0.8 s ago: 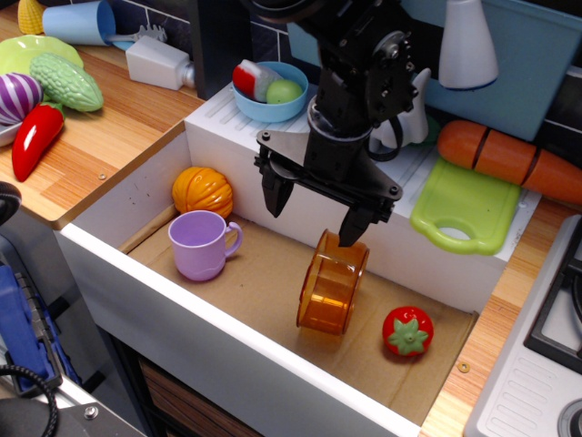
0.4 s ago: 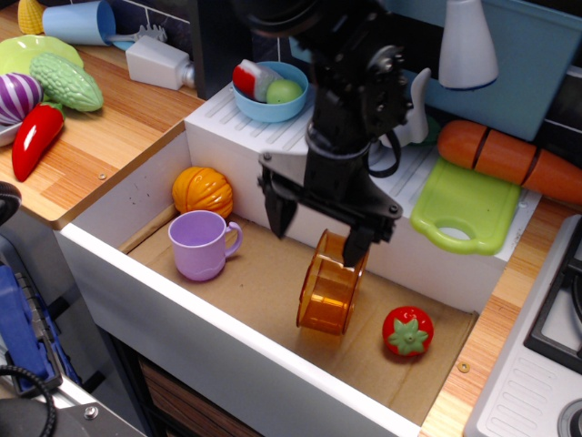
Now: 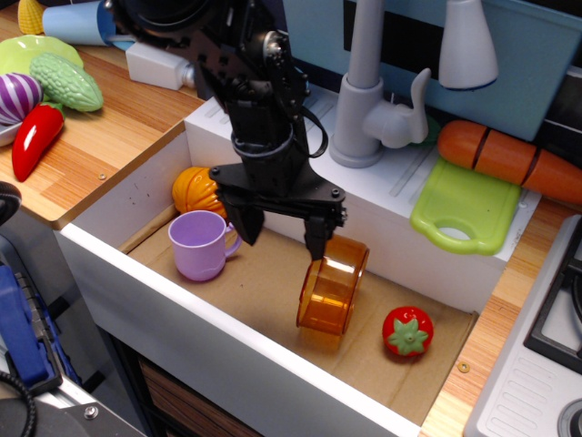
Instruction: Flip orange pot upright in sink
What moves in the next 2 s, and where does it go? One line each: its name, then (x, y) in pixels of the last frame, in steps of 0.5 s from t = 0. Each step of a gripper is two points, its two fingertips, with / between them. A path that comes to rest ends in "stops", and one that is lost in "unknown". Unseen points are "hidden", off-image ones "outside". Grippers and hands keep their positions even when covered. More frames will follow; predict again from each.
orange transparent pot: (332, 283) (333, 283) (329, 275) (316, 268) (317, 276)
black robot gripper: (250, 244)/(316, 259) (272, 255)/(334, 263) (304, 263)/(352, 265) (324, 266)/(354, 268) (328, 271)/(357, 277)

